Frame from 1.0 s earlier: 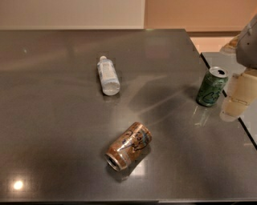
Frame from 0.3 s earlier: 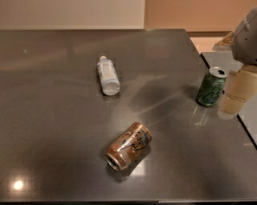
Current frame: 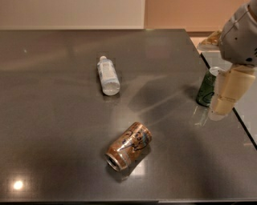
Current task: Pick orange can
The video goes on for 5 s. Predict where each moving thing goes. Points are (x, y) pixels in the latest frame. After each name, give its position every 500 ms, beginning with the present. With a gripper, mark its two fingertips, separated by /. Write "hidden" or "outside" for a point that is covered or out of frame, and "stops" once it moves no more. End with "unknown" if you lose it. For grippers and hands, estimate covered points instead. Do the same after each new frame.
orange soda can: (128, 147) (128, 147) (128, 147) (128, 147) (128, 147) (128, 147) (128, 147) (130, 146) (133, 143) (141, 126) (148, 106)
robot gripper: (198, 48)/(214, 119) (168, 54)/(195, 126) (137, 66)/(177, 135) (125, 83)/(172, 145) (113, 99)/(166, 154) (106, 113)/(162, 161) (111, 123)/(159, 162) (117, 129)/(156, 159) (126, 129)/(153, 149) (134, 112)/(162, 132) (141, 92)/(169, 114)

